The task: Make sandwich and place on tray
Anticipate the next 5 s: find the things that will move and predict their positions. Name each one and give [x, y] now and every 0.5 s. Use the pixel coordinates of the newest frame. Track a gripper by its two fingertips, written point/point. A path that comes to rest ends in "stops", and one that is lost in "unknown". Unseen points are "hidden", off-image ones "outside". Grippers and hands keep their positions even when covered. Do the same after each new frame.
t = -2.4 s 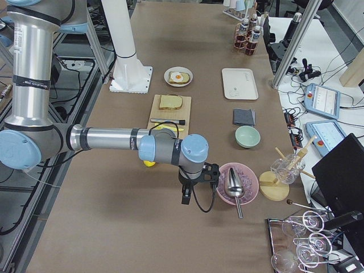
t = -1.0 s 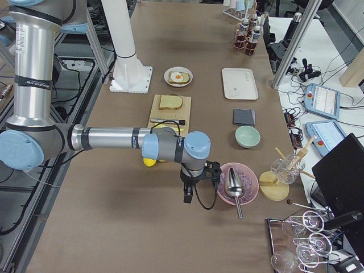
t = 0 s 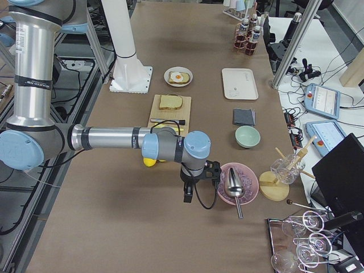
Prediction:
robot's left gripper: outside outside outside outside [220, 7]/[217, 11] [212, 23]/[210, 26] [209, 30]/[207, 33] stops
robot's right gripper: [188, 179]/[187, 199] [191, 178]/[191, 197] [202, 162]/[207, 181] [209, 142]/[215, 158] [212, 120]/[215, 135] [200, 96]/[200, 110] [185, 93]/[184, 106] [176, 98]/[175, 110] [173, 102]/[172, 112] [172, 103]/[171, 113] [172, 106]/[171, 111]

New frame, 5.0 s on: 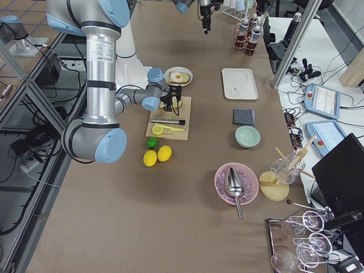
plain bread slice: [171, 102] [172, 97] [173, 92] [176, 84] [179, 74] [179, 73] [178, 72] [179, 74] [179, 75] hidden hidden
robot's right gripper: [172, 106]/[171, 111] [172, 106]/[172, 106] [174, 97]/[174, 98] [179, 84]/[179, 84] [180, 73]/[180, 74] [178, 70]/[178, 71] [178, 72]/[178, 72] [179, 75]/[179, 75] [179, 76]/[179, 77] [180, 74]/[179, 80] [186, 73]/[185, 85]

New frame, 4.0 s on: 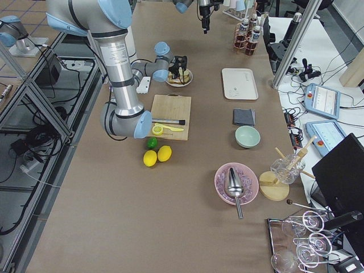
robot's left gripper: [208, 30]/[206, 33] [208, 30]/[206, 33] [208, 30]/[206, 33] [203, 38]/[201, 41] [193, 52]/[191, 55] [188, 57]/[186, 60] [185, 61]/[183, 64] [185, 62]/[183, 66] [182, 67]/[181, 69] [181, 68]/[180, 70] [180, 69]/[180, 69]
robot's right gripper: [179, 76]/[179, 77] [180, 74]/[179, 80] [185, 73]/[184, 84] [196, 91]/[195, 103] [202, 120]/[205, 133] [204, 147]/[208, 164] [193, 173]/[195, 193] [188, 184]/[188, 205] stops

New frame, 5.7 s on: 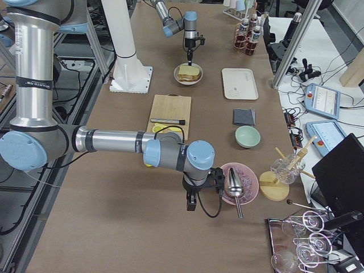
plain bread slice: [189, 71] [211, 69] [231, 68] [240, 73] [240, 78] stops
round white plate: [188, 73] [210, 71] [230, 71] [240, 76] [239, 81] stops
bread slice with fried egg: [189, 75] [211, 73] [231, 72] [240, 77] [240, 81] stops
robot's left gripper: [192, 65]/[192, 65] [214, 62]/[214, 62] [232, 62]/[232, 62] [240, 66]/[240, 66] [239, 70]/[239, 70] [240, 67]/[241, 70] [241, 56]/[242, 61] [221, 34]/[221, 38] [213, 13]/[211, 17] outside/[211, 0] outside
robot's right gripper: [190, 185]/[190, 206] [190, 186]/[190, 207] [190, 187]/[190, 208] [191, 186]/[191, 207] [191, 186]/[191, 207] [189, 188]/[189, 209] [188, 189]/[188, 211] [188, 190]/[187, 211] [187, 190]/[187, 212] stops

